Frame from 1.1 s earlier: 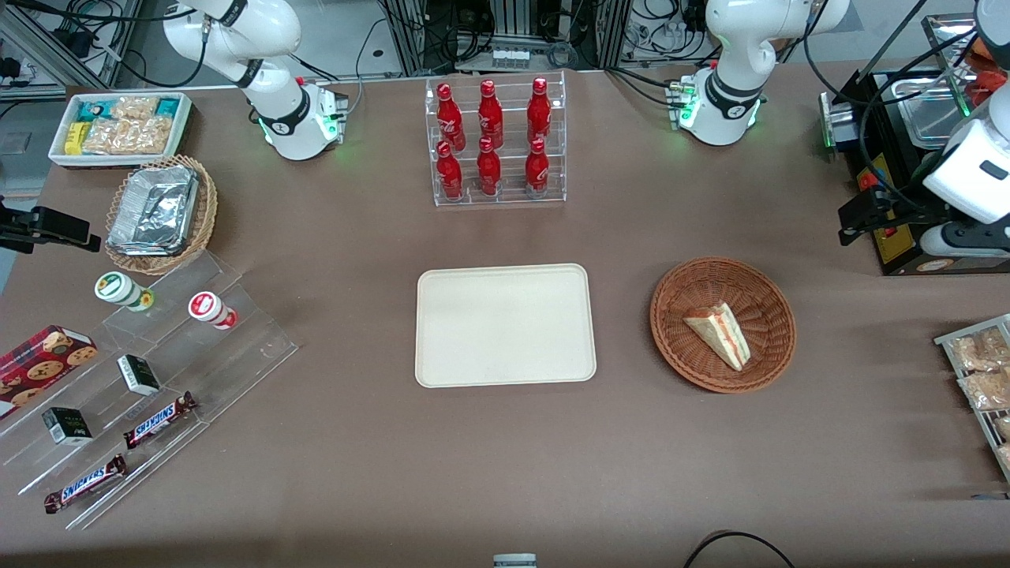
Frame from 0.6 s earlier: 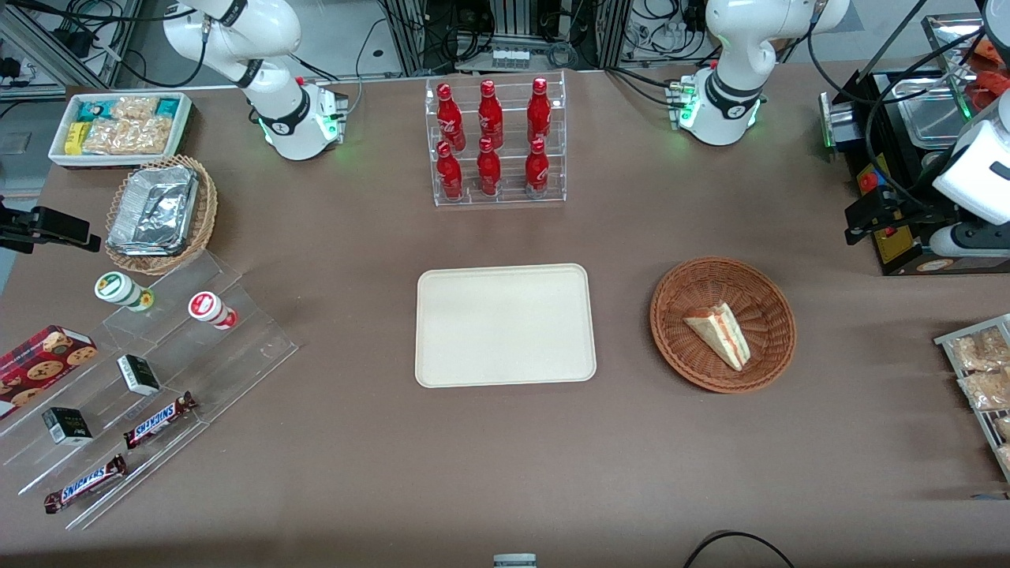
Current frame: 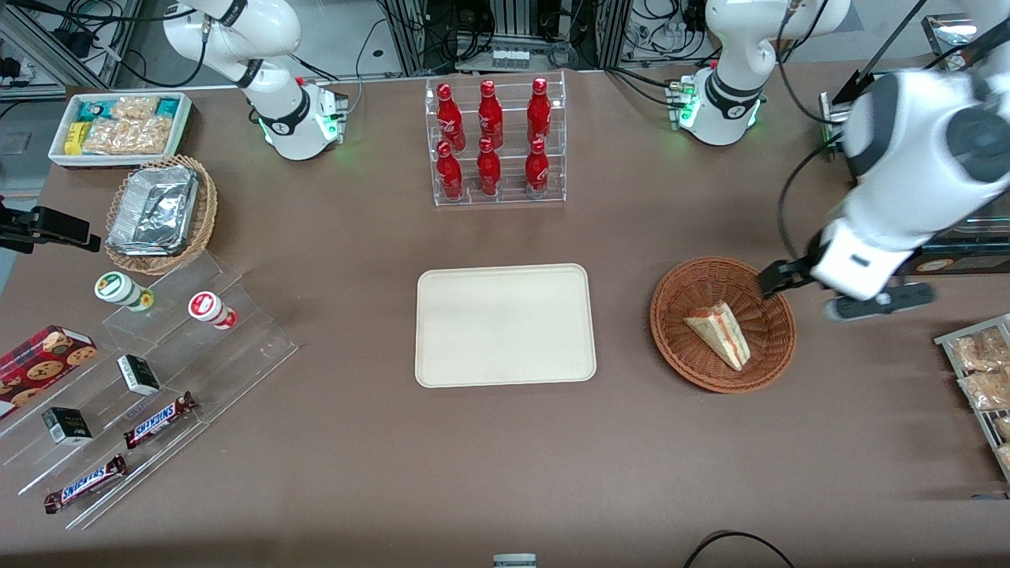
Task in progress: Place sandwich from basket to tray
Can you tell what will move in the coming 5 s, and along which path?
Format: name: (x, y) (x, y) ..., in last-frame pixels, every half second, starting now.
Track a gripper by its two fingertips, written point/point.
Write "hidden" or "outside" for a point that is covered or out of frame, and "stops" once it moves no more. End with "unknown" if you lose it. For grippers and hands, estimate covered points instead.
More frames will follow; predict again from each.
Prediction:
triangular sandwich: (720, 334) (720, 335) (720, 336) (721, 337) (724, 336) (705, 325) (614, 307) (527, 305) (508, 314) stops
gripper: (764, 296)/(817, 285) (722, 312)/(761, 291) (709, 327)/(742, 302) (703, 328)/(734, 305) (715, 329)/(725, 322) (714, 306)/(721, 302) (605, 276)/(612, 274) (512, 280)/(519, 280) (502, 296)/(508, 296) (500, 300)/(516, 300) (487, 292)/(532, 290)

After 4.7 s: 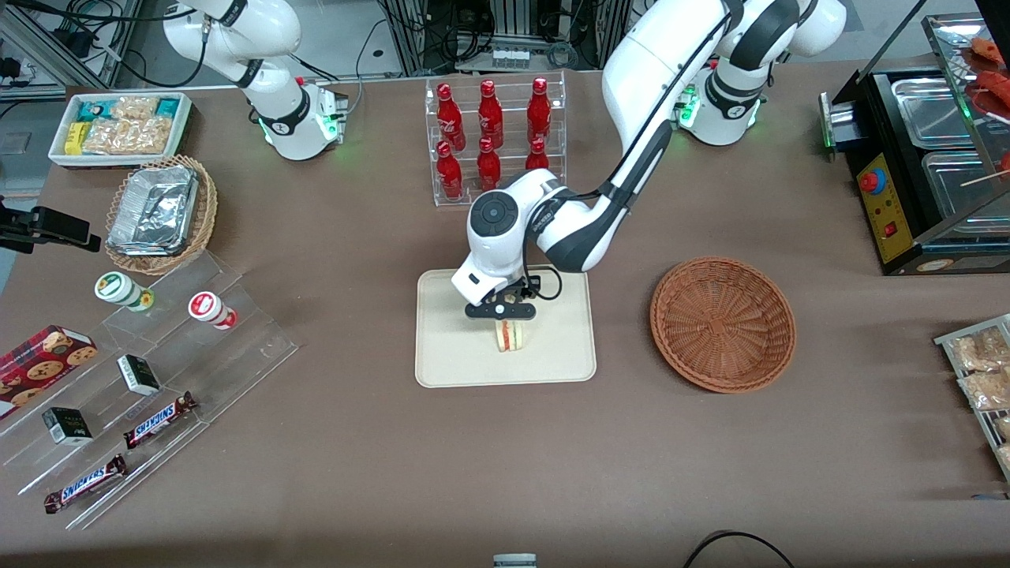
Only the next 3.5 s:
gripper: (493, 301)/(519, 301) (499, 293)/(547, 289) (596, 293)/(651, 281) (723, 278)/(783, 269) (822, 259)/(888, 255) (850, 245)/(918, 245) (850, 262)/(917, 261) (852, 257)/(920, 257)

